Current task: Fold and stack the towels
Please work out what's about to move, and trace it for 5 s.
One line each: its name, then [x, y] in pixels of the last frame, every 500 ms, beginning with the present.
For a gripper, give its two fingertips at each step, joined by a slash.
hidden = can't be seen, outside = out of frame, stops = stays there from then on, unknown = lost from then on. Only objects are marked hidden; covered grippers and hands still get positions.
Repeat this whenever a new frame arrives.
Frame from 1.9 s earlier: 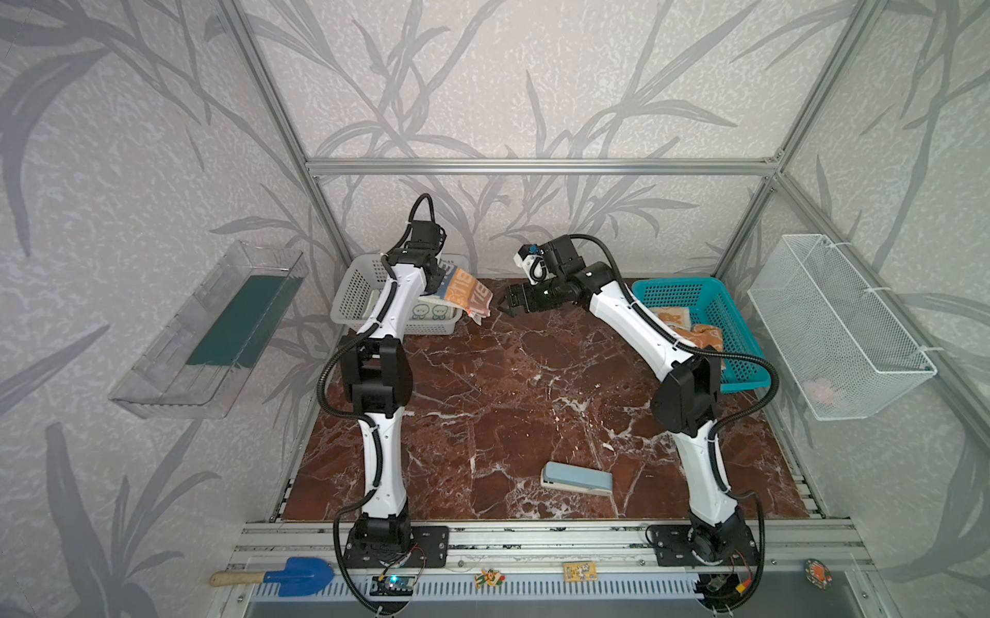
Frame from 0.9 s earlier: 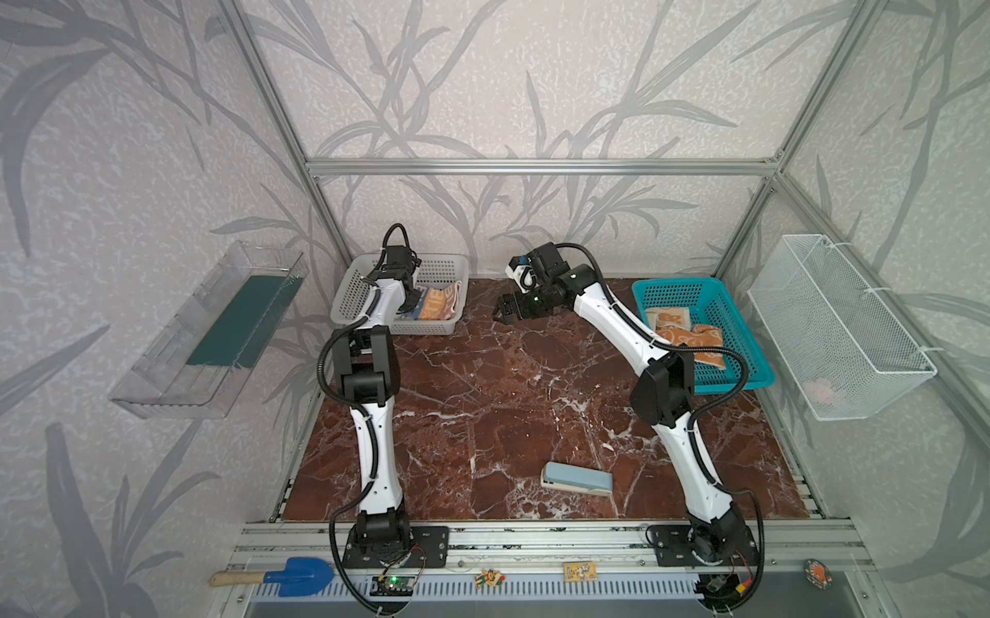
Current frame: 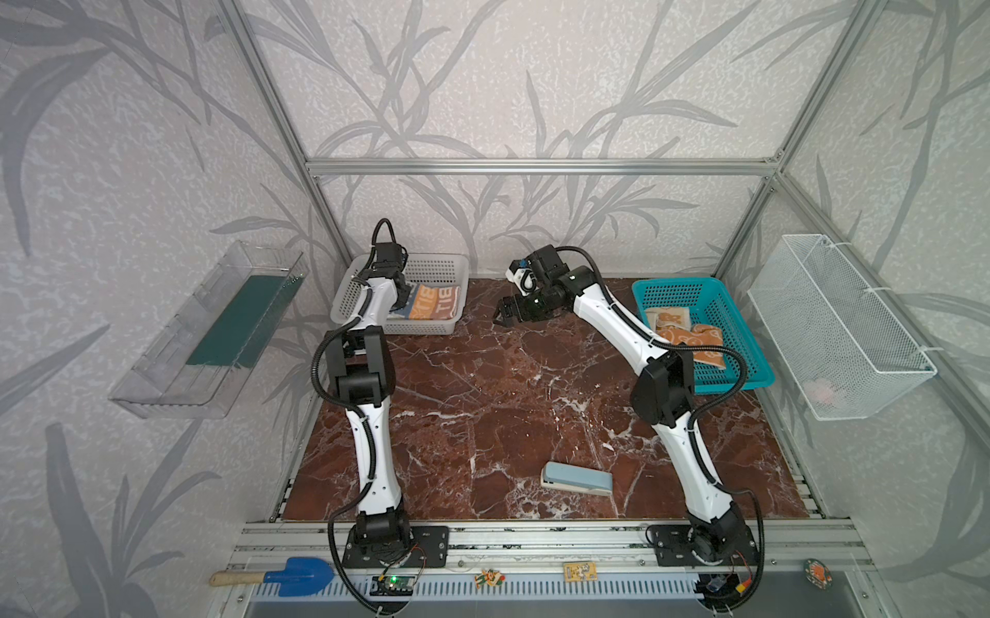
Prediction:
orange rabbit-print towel: [687, 338] [687, 338] [687, 338] [687, 338] [687, 338] [687, 338] [687, 338] [687, 338] [656, 305] [604, 327] [549, 365]
robot's left gripper: [384, 296]/[385, 297] [379, 293]/[381, 294] [360, 290]/[393, 300] [392, 258]/[426, 272] [498, 276]/[528, 301] [543, 290]/[571, 320] [551, 300]/[576, 330] [551, 302]/[576, 332] [528, 290]/[560, 317] [463, 309]/[505, 324] [446, 328]/[489, 338]
robot's right gripper: [494, 320]/[522, 315] [493, 320]/[522, 316] [493, 318]/[522, 314] [530, 299]/[563, 294] [648, 320]/[687, 329] [658, 328]/[696, 339] [656, 331]/[685, 342] [666, 340]/[667, 341] [661, 282]/[663, 283] [577, 271]/[579, 271] [575, 345]/[601, 349]

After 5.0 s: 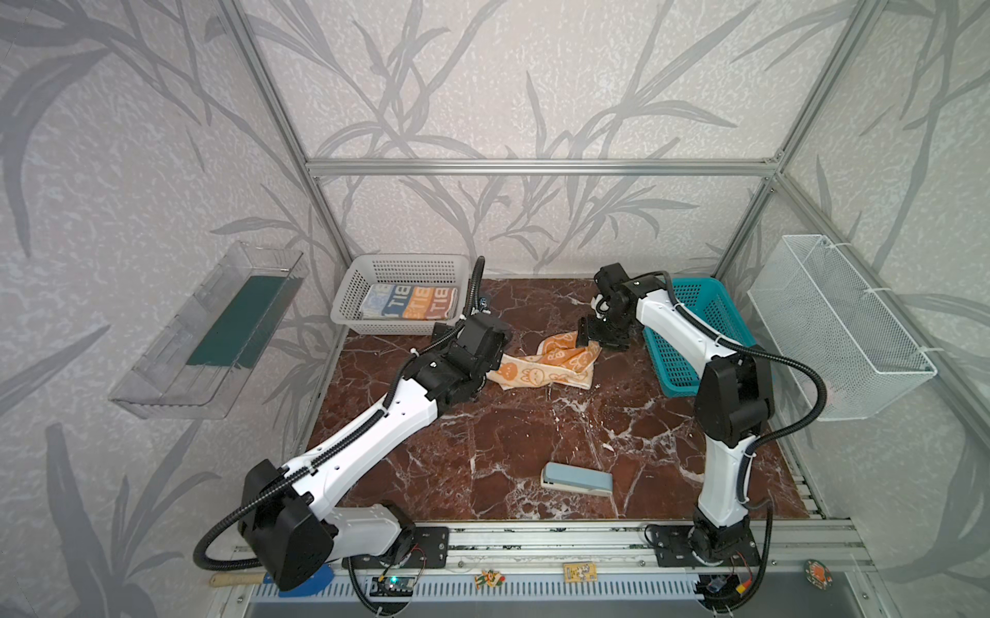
robot's left gripper: [446, 328]/[489, 338] [432, 353]/[475, 354] [414, 382]/[454, 369] [416, 385]/[455, 372] [415, 387]/[455, 373] [417, 388]/[457, 375] [434, 388]/[473, 378] [493, 377]/[528, 377] [510, 372]/[538, 369] [519, 379]/[538, 369] [529, 369]/[538, 361]
robot's right gripper: [575, 345]/[601, 349] [511, 363]/[539, 361] [484, 355]/[510, 349] [481, 364]/[502, 356] [485, 366]/[500, 361] [493, 364]/[494, 364] [538, 305]/[540, 304] [588, 349]/[589, 349] [592, 343]/[593, 343] stops

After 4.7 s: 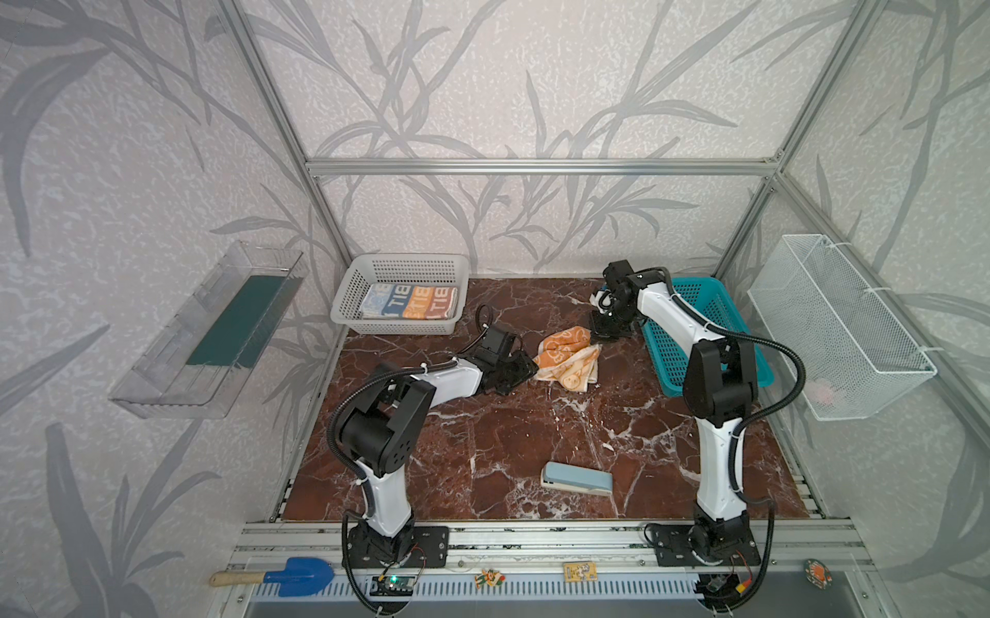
orange rabbit-print towel: [568, 358] [568, 358] [568, 355] [559, 325] [551, 296] [545, 327] [539, 364] [535, 362] [535, 375] [534, 381] [534, 384]
robot's left gripper: [523, 379]/[538, 368] [530, 367]/[537, 361] [531, 351]/[532, 351] [518, 258]/[518, 257] [509, 236]/[510, 236] [506, 260]/[507, 260] [509, 280]/[510, 280] [507, 289]/[508, 289] [503, 330]/[503, 330] [495, 363]/[496, 363] [492, 381]/[493, 380]
robot's right gripper: [591, 342]/[592, 342] [590, 343]/[591, 343] [592, 329]/[593, 330] [599, 268]/[600, 268] [614, 236]/[615, 236] [624, 252]/[625, 252] [585, 282]/[586, 282] [577, 302]/[578, 302] [576, 338]/[577, 339] [573, 369]/[574, 370] [570, 386]/[572, 386]

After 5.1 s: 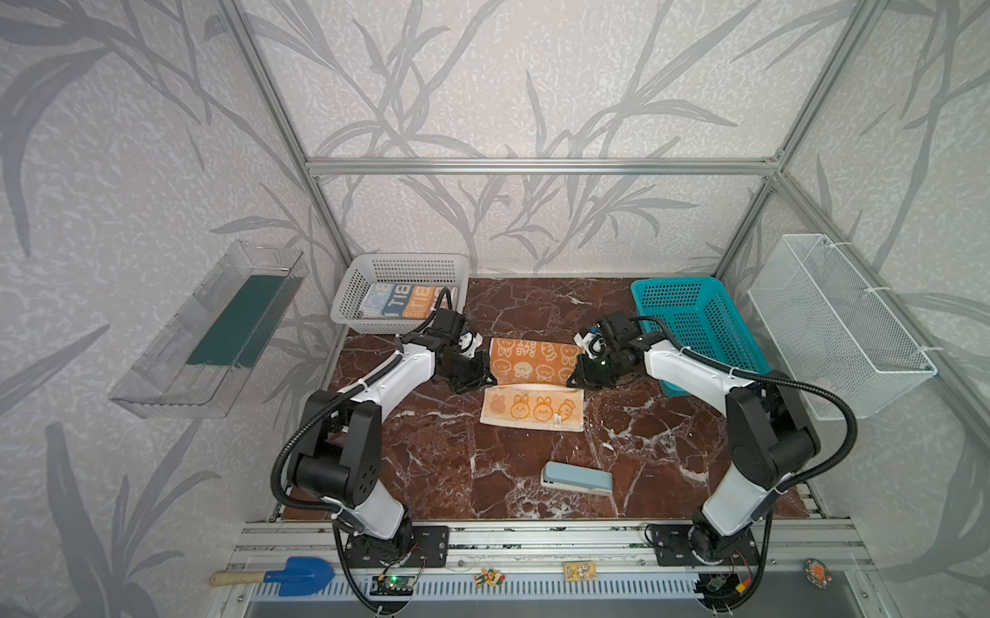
robot's left gripper: [492, 383]/[493, 382] [496, 404]/[497, 404] [498, 383]/[499, 383] [497, 374]/[497, 374] [498, 394]/[499, 393] [496, 404]/[499, 403] [490, 405]/[506, 400] [497, 379]/[528, 366] [502, 405]/[533, 393] stops
robot's right gripper: [571, 386]/[572, 387] [572, 407]/[574, 407] [571, 392]/[572, 392] [573, 379]/[574, 379] [574, 395]/[575, 396] [577, 404]/[583, 405] [581, 403]/[593, 405] [581, 396]/[599, 400] [570, 412]/[594, 417] [578, 402]/[612, 410] [558, 397]/[589, 406]

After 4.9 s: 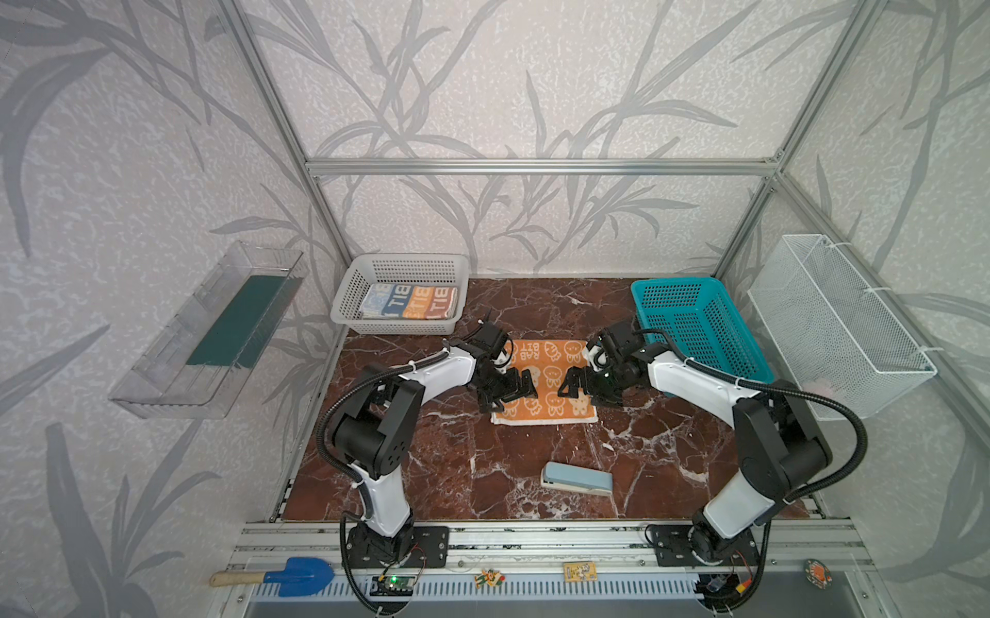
robot's left gripper: [505, 409]/[537, 397] [503, 411]/[535, 398] [498, 339]/[532, 331] [502, 352]/[529, 335] [494, 355]/[524, 342] [493, 333]/[526, 330] [492, 330]/[525, 332] [489, 336]/[522, 337] [489, 343]/[514, 343] [497, 339]/[513, 339] [501, 342]/[506, 342]
robot's right gripper: [560, 394]/[591, 402] [562, 399]/[591, 410] [556, 332]/[582, 344] [549, 331]/[571, 349] [564, 323]/[586, 339] [576, 322]/[601, 328] [579, 340]/[593, 341] [579, 344]/[583, 344] stops

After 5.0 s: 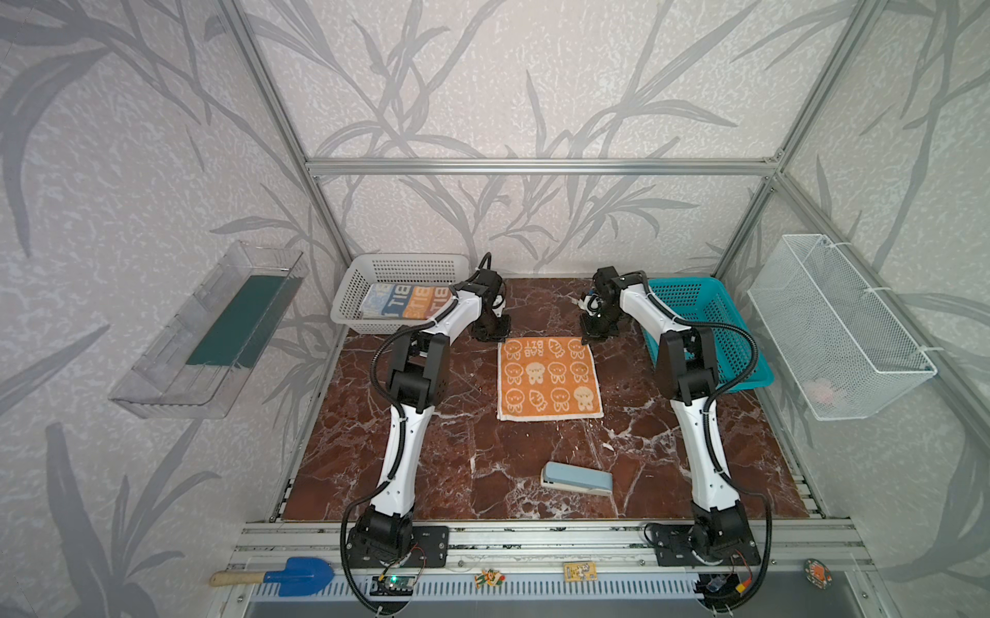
orange rabbit-print towel: [549, 379] [549, 374] [544, 371] [546, 384] [546, 391] [546, 395] stops
robot's left gripper: [501, 342]/[506, 342] [501, 337]/[502, 337] [499, 325]/[500, 325] [496, 348]/[496, 348] [496, 373]/[497, 373] [496, 378]/[496, 378] [496, 372]/[496, 372] [499, 386]/[499, 386] [497, 376]/[517, 374] [505, 401]/[533, 394] [496, 391]/[530, 386]
robot's right gripper: [583, 343]/[584, 343] [583, 338]/[584, 338] [587, 339]/[588, 339] [591, 368]/[592, 368] [593, 381]/[594, 381] [591, 399]/[592, 399] [591, 391]/[592, 391] [591, 406]/[592, 406] [581, 397]/[601, 397] [560, 410]/[588, 416] [559, 404]/[588, 409]

